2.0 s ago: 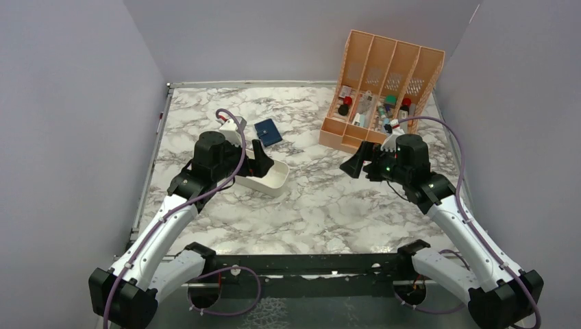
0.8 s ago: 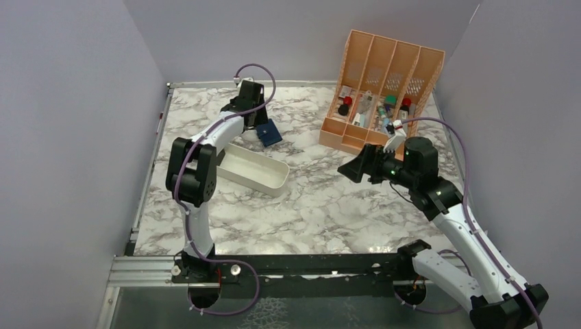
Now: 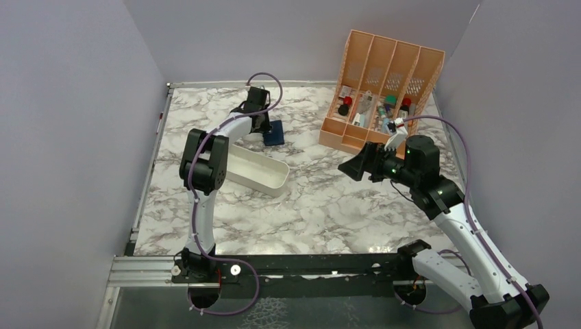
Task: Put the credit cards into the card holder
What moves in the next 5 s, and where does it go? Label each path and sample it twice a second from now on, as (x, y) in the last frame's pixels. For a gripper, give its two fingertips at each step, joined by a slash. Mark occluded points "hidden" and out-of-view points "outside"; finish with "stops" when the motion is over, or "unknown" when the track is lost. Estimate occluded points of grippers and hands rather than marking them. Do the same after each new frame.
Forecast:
blue card holder: (273, 133) (302, 147) (320, 163) (326, 169) (326, 169) (324, 178) (323, 187) (322, 188) (323, 188) (317, 200) (315, 207)
robot's left gripper: (264, 129)/(266, 128) (294, 140)/(294, 140) (308, 166)/(308, 166) (322, 167)/(328, 168) (319, 166)/(327, 168) (319, 173)/(319, 173) (315, 183)/(321, 185) (314, 188)/(322, 192) (319, 187)/(319, 187) (318, 185)/(318, 185) (323, 191)/(323, 191)
robot's right gripper: (340, 166)/(359, 165) (343, 166)/(363, 167) (344, 175)/(364, 176) (342, 183)/(362, 189) (344, 182)/(364, 187) (345, 185)/(364, 191) (345, 187)/(364, 192) (345, 187)/(364, 193) (346, 187)/(365, 192) (343, 192)/(360, 195) (337, 189)/(350, 192)

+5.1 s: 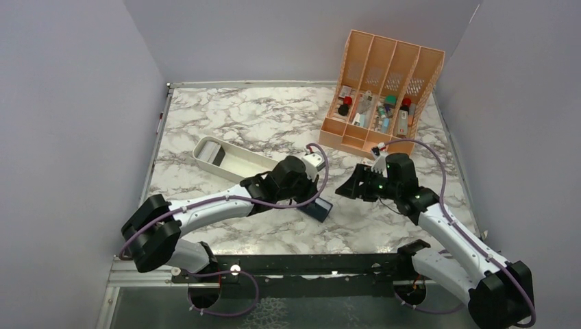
blue card holder: (315, 208) (314, 211) (310, 213) (307, 214) (304, 216) (302, 216) (303, 215) stops
robot's left gripper: (319, 195)/(319, 195) (306, 207)/(306, 207) (295, 211)/(296, 211) (289, 215)/(289, 215) (285, 217)/(285, 217) (281, 221)/(282, 221) (283, 219)/(284, 219) (296, 203)/(302, 205) (291, 209)/(294, 210) stops
robot's right gripper: (337, 190)/(349, 193) (330, 196)/(342, 199) (316, 203)/(329, 204) (314, 205)/(323, 206) (311, 205)/(324, 206) (312, 204)/(321, 205) (314, 209)/(317, 209) (326, 207)/(329, 207) (322, 207)/(329, 208) (315, 208)/(322, 209) (316, 207)/(317, 207)

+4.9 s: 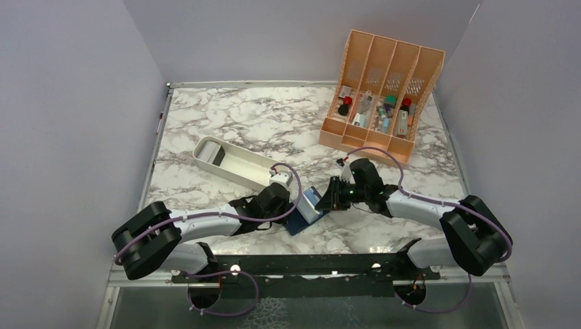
robot's left gripper: (288, 212)/(289, 212) (293, 209)/(295, 209) (299, 208)/(302, 209) (299, 208)/(302, 209) (299, 208)/(302, 209) (300, 207)/(303, 209) (300, 207)/(303, 208) (300, 207)/(304, 208) (300, 188)/(310, 191) (305, 192)/(315, 195) (303, 196)/(314, 198)

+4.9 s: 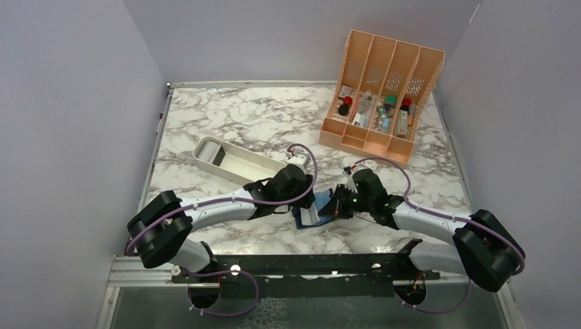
robot's left gripper: (304, 195)/(314, 198) (301, 197)/(311, 200) (298, 199)/(309, 201) (303, 199)/(313, 201) (304, 199)/(315, 201) (299, 204)/(310, 206) (299, 207)/(301, 207) (309, 207)/(309, 207) (311, 206)/(311, 206) (298, 205)/(301, 206) (299, 189)/(309, 190)
robot's right gripper: (319, 214)/(320, 214) (319, 214)/(319, 214) (319, 214)/(319, 214) (319, 214)/(319, 215) (319, 214)/(319, 215) (322, 213)/(324, 214) (330, 209)/(335, 210) (332, 200)/(339, 201) (324, 213)/(326, 213) (329, 216)/(330, 217) (324, 213)/(326, 214)

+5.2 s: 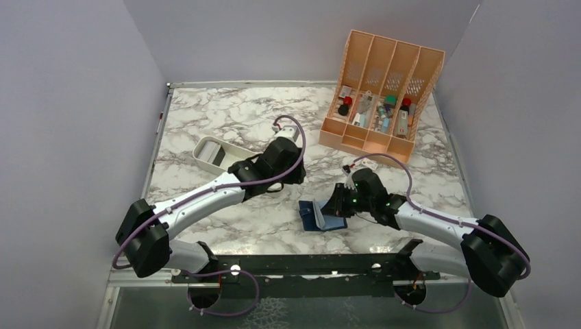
black credit card: (218, 156) (218, 156) (218, 156) (218, 156) (218, 156) (218, 156) (217, 155) (217, 156) (220, 156) (228, 159) (230, 160)
robot's left gripper: (293, 171)/(304, 172) (235, 142)/(251, 144) (218, 136)/(237, 140) (211, 142)/(229, 148) (206, 145)/(222, 152) (208, 145)/(218, 149) (210, 143)/(217, 145) (212, 143)/(215, 144) (211, 142)/(217, 145) (209, 143)/(222, 148) (208, 146)/(219, 151)
robot's right gripper: (320, 212)/(322, 212) (314, 215)/(316, 215) (313, 219)/(315, 219) stops

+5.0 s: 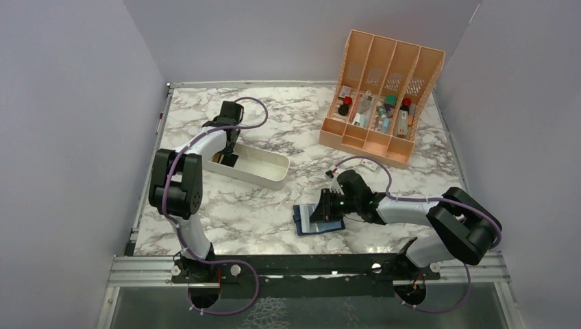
gold credit card: (219, 155) (219, 155) (220, 154) (222, 151) (245, 160) (295, 183) (312, 199) (305, 208) (303, 201) (304, 204) (298, 209)
robot's left gripper: (208, 146)/(219, 151) (211, 147)/(216, 149) (216, 147)/(217, 147) (222, 141)/(222, 141) (241, 133)/(241, 133) (299, 177)/(299, 177) (313, 192)/(313, 192) (302, 200)/(302, 200) (302, 193)/(302, 193) (304, 194)/(304, 194) (297, 201)/(297, 201)
robot's right gripper: (309, 220)/(312, 220) (309, 220)/(312, 220) (309, 220)/(312, 220) (310, 221)/(313, 221) (311, 216)/(313, 216) (311, 212)/(314, 212) (314, 213)/(317, 213) (319, 213)/(322, 213) (309, 217)/(311, 217) (310, 222)/(312, 222) (313, 220)/(316, 221)

